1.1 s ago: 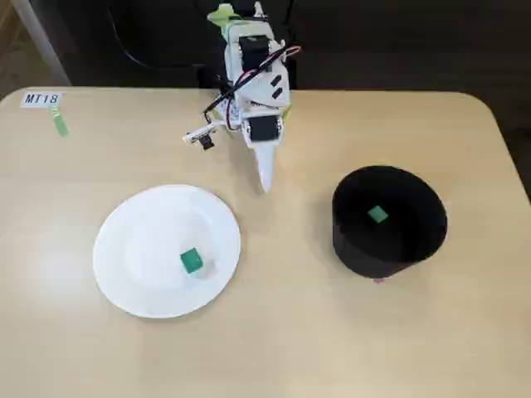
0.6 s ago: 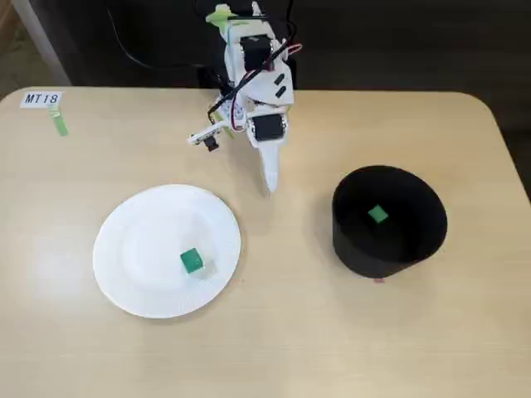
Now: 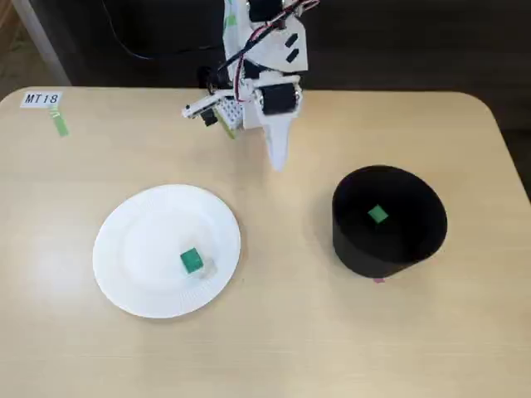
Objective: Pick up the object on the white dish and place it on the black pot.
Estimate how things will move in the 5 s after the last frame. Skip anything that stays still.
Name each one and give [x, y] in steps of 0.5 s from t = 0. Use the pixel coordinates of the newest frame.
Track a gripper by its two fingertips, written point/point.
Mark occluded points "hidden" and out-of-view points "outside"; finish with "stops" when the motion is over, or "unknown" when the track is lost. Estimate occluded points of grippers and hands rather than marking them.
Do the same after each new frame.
green cube: [192, 260] [192, 260] [192, 260] [192, 260] [192, 260] [192, 260] [192, 260] [197, 260] [188, 234] [374, 133] [408, 170]
gripper: [279, 172]/[279, 172] [246, 196]/[246, 196] [219, 212]/[219, 212] [209, 232]/[195, 239] [202, 242]/[177, 260] [204, 246]/[180, 265] [200, 250]/[178, 268] [200, 255]/[190, 262] [183, 237]/[174, 245] [362, 144]/[373, 145] [409, 176]/[423, 180]

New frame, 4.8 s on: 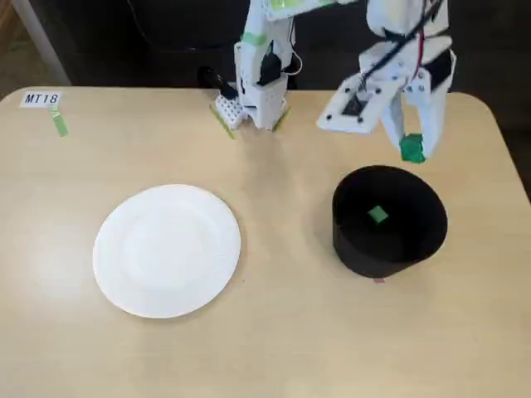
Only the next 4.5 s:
green cube: [412, 148] [402, 201] hidden [363, 247] stops
gripper: [407, 151]/[422, 153] [394, 201]/[406, 207] [379, 213]/[390, 220] [378, 205]/[415, 229] [371, 157]/[371, 157] [262, 41]/[262, 41] [260, 147]/[260, 147] [261, 177]/[261, 177] [259, 191]/[259, 191] [258, 192]/[258, 192]

